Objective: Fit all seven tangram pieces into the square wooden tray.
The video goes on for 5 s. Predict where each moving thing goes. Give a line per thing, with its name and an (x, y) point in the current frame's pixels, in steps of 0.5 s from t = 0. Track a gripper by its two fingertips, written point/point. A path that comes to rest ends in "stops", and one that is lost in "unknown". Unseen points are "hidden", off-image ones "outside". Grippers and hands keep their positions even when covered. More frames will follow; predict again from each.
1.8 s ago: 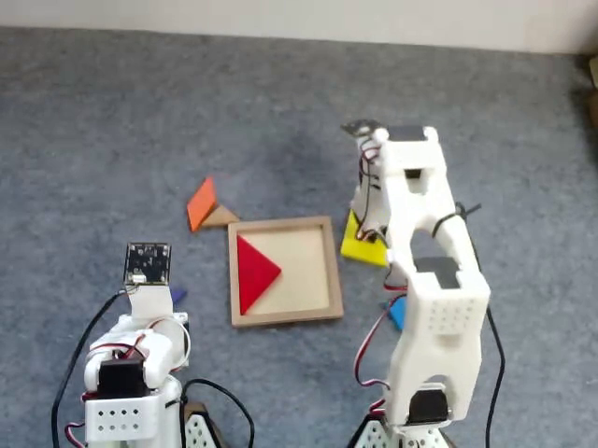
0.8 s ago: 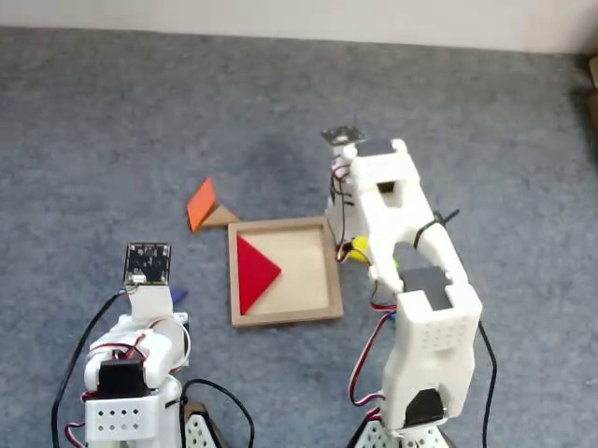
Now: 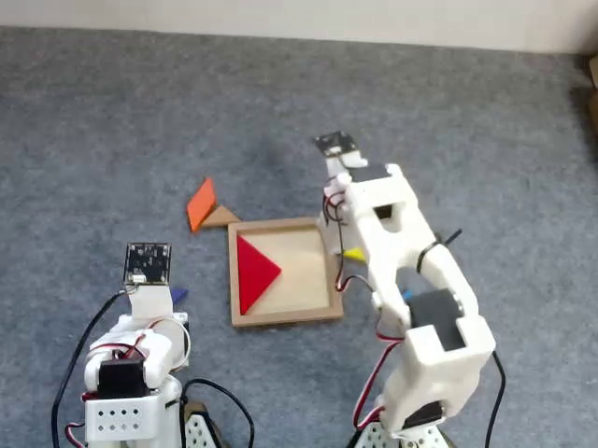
large yellow triangle: (366, 240) (368, 240) (369, 240) (373, 232) hidden hidden hidden (281, 240) stops
right gripper: (342, 250)/(385, 236) (345, 248)/(384, 236) (348, 247)/(383, 236) (355, 238)/(386, 229) (329, 246)/(357, 230) (296, 263)/(309, 237) (298, 268)/(301, 235) (314, 267)/(318, 229) (355, 231)/(385, 205) (362, 198)/(400, 180) (365, 202)/(398, 185)

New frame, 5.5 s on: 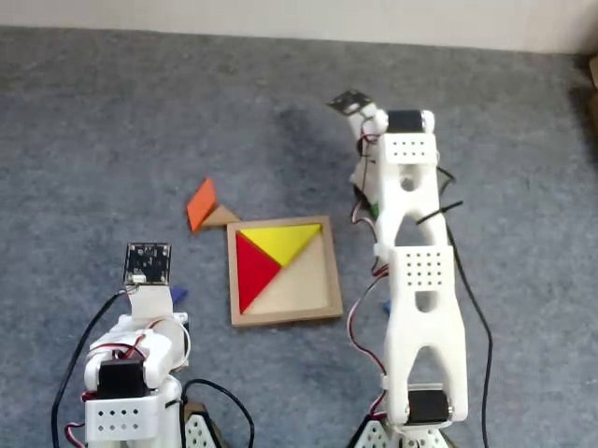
green square: (382, 199) (362, 227) (342, 256) (312, 287) (303, 279) stops
right gripper: (368, 206)/(396, 189) (349, 235)/(376, 217) (330, 264)/(355, 245) (301, 297)/(323, 275) (292, 291)/(315, 266) (308, 290)/(334, 262) (345, 294)/(374, 269) (371, 315)/(401, 294) (391, 329)/(422, 312) (390, 320)/(420, 304) (385, 312)/(413, 296)

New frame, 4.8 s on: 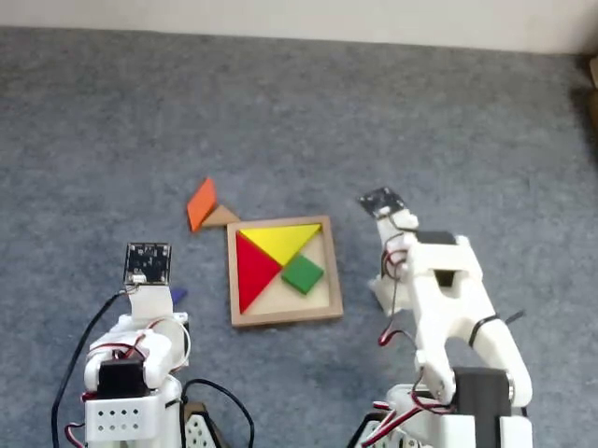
right gripper: (390, 315)/(419, 300) (377, 307)/(404, 291) (375, 288)/(401, 273) (375, 285)/(400, 269) (375, 285)/(400, 269) (379, 290)/(406, 274) (377, 302)/(404, 287) (374, 300)/(403, 289) (377, 296)/(396, 290) (373, 290)/(392, 285) (329, 263)/(348, 255)

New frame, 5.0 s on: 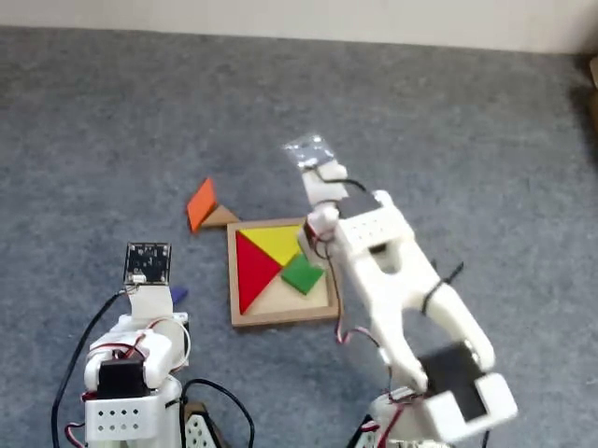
left gripper: (157, 325)/(148, 325) (157, 325)/(148, 325) (157, 325)/(148, 325) (157, 325)/(148, 325) (157, 325)/(148, 325) (157, 325)/(148, 325) (157, 325)/(148, 325) (157, 325)/(148, 325) (140, 329)/(130, 327) (154, 320)/(132, 304) (165, 313)/(134, 286)
right gripper: (329, 263)/(348, 255) (319, 261)/(337, 253) (309, 259)/(327, 251) (314, 262)/(334, 253) (350, 279)/(370, 272) (387, 296)/(406, 292) (401, 314)/(415, 311) (397, 327)/(407, 325) (404, 324)/(413, 323) stops

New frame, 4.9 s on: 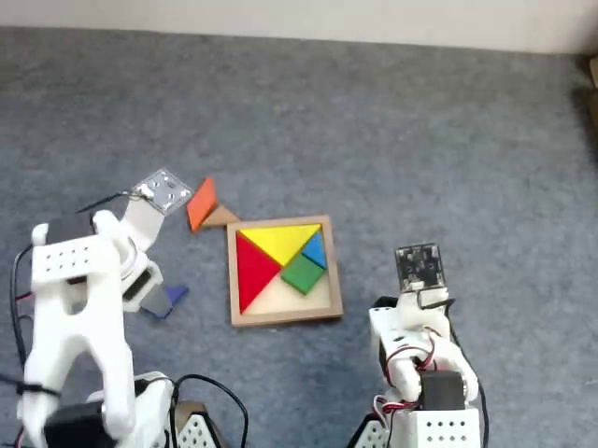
dark purple triangle: (159, 298) (151, 302) (142, 303) (133, 303) (127, 306) (122, 309) stops
left gripper: (165, 313)/(134, 286) (163, 313)/(134, 289) (154, 298)/(128, 277) (142, 289)/(119, 269) (135, 304)/(113, 282) (128, 319)/(108, 295) (125, 320)/(104, 296) (126, 324)/(103, 299) (129, 338)/(103, 310) (127, 348)/(101, 319) (129, 347)/(104, 317)

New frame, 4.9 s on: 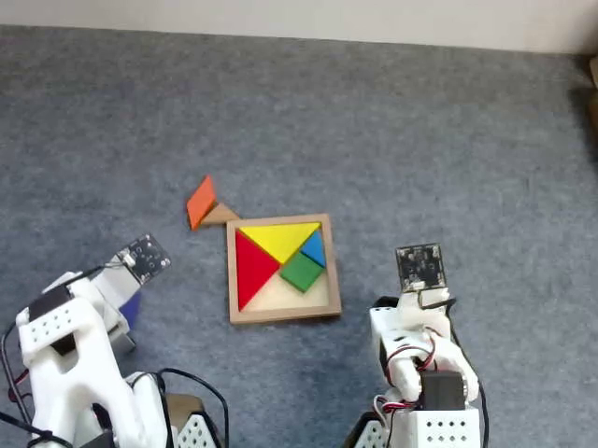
dark purple triangle: (121, 310) (121, 310) hidden hidden hidden hidden (126, 306) (131, 301) (136, 295) stops
left gripper: (129, 347)/(103, 317) (131, 346)/(107, 313) (132, 341)/(111, 308) (133, 336)/(113, 301) (134, 335)/(112, 298) (135, 337)/(111, 298) (135, 338)/(110, 298) (130, 335)/(107, 299) (125, 332)/(104, 299) (114, 327)/(96, 298) (120, 322)/(93, 294)

